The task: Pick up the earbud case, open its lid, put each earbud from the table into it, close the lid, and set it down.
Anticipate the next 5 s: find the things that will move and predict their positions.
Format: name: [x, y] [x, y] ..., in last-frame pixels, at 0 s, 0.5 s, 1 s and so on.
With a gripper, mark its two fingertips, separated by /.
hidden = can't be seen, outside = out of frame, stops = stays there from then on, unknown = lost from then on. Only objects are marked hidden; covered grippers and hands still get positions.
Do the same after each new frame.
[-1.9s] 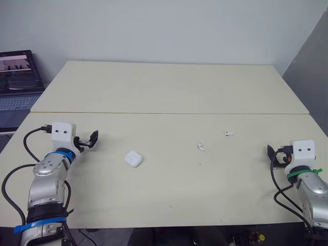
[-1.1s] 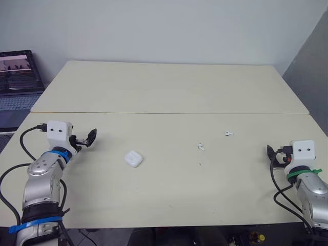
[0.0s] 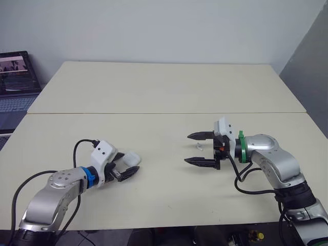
white earbud case: [133, 159] [133, 157] [162, 124] [168, 124] [169, 124] [179, 123] [174, 127] [170, 130] [170, 128] [168, 122] [174, 120]
left gripper: [125, 154]/[139, 167] [128, 151]/[140, 162] [162, 115]/[166, 134] [168, 114]/[167, 135] [170, 115]/[170, 135] [170, 115]/[173, 143] [171, 118]/[171, 138] [173, 121]/[170, 135] [171, 125]/[171, 133] [165, 119]/[170, 128] [171, 118]/[176, 127]
right gripper: [184, 160]/[187, 137] [187, 155]/[191, 133] [168, 142]/[177, 129] [160, 134]/[171, 125] [165, 132]/[172, 126] [174, 129]/[181, 124] [171, 133]/[177, 126] [169, 135]/[174, 127] [170, 134]/[176, 125] [181, 133]/[191, 112] [175, 125]/[188, 107]

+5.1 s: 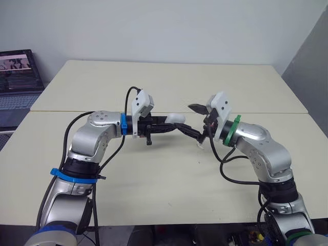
white earbud case: [175, 119] [174, 120] [157, 98] [156, 95] [158, 95] [156, 100] [155, 102] [154, 103] [159, 103] [167, 100] [174, 98]
white earbud: [201, 147] [201, 147] [201, 147] [199, 145] [233, 154] [275, 171] [285, 177] [285, 179] [260, 159] [217, 125] [177, 94]
left gripper: [172, 118]/[177, 127] [171, 121]/[176, 129] [154, 101]/[163, 104] [152, 98]/[162, 101] [155, 98]/[164, 100] [154, 103]/[163, 105] [153, 105]/[162, 108] [152, 106]/[161, 109] [157, 105]/[166, 108] [165, 103]/[174, 107] [172, 101]/[181, 106]
right gripper: [174, 124]/[188, 106] [181, 112]/[196, 99] [194, 147]/[209, 137] [193, 146]/[200, 142] [229, 157]/[231, 151] [271, 174]/[272, 168] [281, 182]/[282, 173] [283, 183]/[283, 175] [257, 162]/[259, 157] [214, 128]/[218, 125] [174, 96]/[180, 94]

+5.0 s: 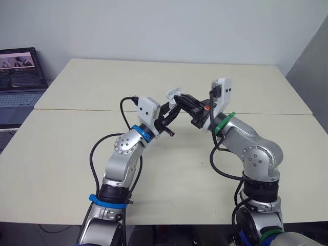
white earbud case: [174, 98] [175, 99] [176, 99] [175, 100] [173, 102] [171, 103] [172, 104] [171, 107] [170, 109] stops
white earbud: [177, 94] [175, 94] [174, 96] [173, 99] [171, 102] [170, 105] [170, 106] [169, 109] [169, 112] stops
white earbud: hidden hidden hidden hidden hidden [230, 132] [230, 131] [259, 153] [289, 177] [289, 178] [283, 176]
left gripper: [172, 101]/[181, 106] [173, 102]/[182, 107] [173, 102]/[182, 108] [172, 103]/[181, 108] [170, 105]/[179, 109] [168, 106]/[177, 110] [168, 107]/[178, 110] [168, 110]/[177, 113] [167, 112]/[177, 115] stops
right gripper: [174, 96]/[180, 94] [171, 96]/[178, 94] [170, 96]/[177, 94] [180, 105]/[188, 101] [202, 120]/[208, 114] [223, 134]/[228, 127] [227, 135]/[230, 129] [256, 157]/[259, 151] [285, 182]/[288, 174] [285, 182]/[287, 173] [280, 180]/[280, 171]

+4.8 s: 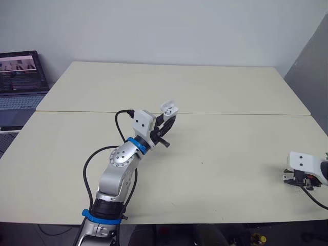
white earbud case: [169, 110] [169, 110] [175, 106] [179, 104] [182, 105] [184, 107] [187, 109] [191, 110] [191, 110] [189, 109] [188, 108]
white earbud: [168, 112] [168, 112] [174, 108] [178, 105] [180, 106] [183, 108] [186, 110] [189, 112] [189, 112] [187, 110] [186, 109]
white earbud: [286, 177] [275, 174] [195, 94] [187, 91] [188, 94] [190, 98] [194, 101] [198, 103] [201, 103] [199, 101] [197, 102]
left gripper: [167, 113]/[176, 116] [166, 113]/[175, 116] [172, 110]/[181, 113] [176, 107]/[186, 110] [179, 109]/[189, 111] [182, 110]/[192, 113] [185, 113]/[195, 116] [188, 114]/[199, 117] [188, 114]/[199, 117] [186, 112]/[197, 115] [185, 111]/[195, 114]
right gripper: [283, 181]/[284, 171] [273, 177]/[273, 171] [191, 96]/[196, 93] [182, 91]/[189, 89] [184, 95]/[191, 93] [186, 99]/[193, 96] [190, 102]/[196, 99] [194, 104]/[201, 100] [197, 105]/[203, 101] [195, 103]/[201, 99] [193, 104]/[198, 99]

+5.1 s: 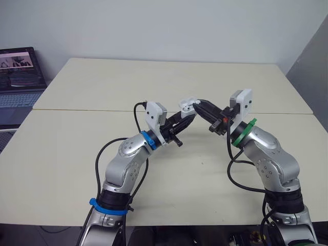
right gripper: [193, 104]/[197, 99] [189, 107]/[197, 100] [191, 109]/[199, 103] [195, 112]/[202, 105] [191, 106]/[199, 99] [187, 104]/[195, 97] [187, 103]/[195, 96] [188, 103]/[195, 97] [188, 103]/[194, 98] [189, 104]/[193, 99] [189, 106]/[195, 101]

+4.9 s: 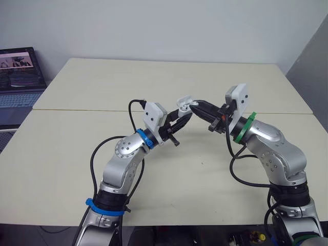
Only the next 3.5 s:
white earbud case: [186, 106] [187, 106] [190, 111] [194, 124] [195, 132] [188, 138] [179, 146] [171, 147]
white earbud: [184, 108] [185, 108] [187, 112] [189, 119] hidden hidden hidden hidden
white earbud: [194, 104] [193, 104] [194, 110] [196, 118] hidden hidden hidden hidden
left gripper: [182, 109]/[193, 113] [184, 109]/[193, 114] [186, 114]/[195, 119] [190, 124]/[199, 131] [190, 131]/[199, 138] [186, 138]/[193, 142] [176, 150]/[179, 148] [161, 152]/[165, 150]
right gripper: [189, 105]/[194, 100] [190, 110]/[198, 101] [198, 112]/[205, 103] [201, 112]/[205, 109] [195, 114]/[198, 112] [205, 129]/[209, 118] [208, 149]/[216, 127] [208, 143]/[216, 122]

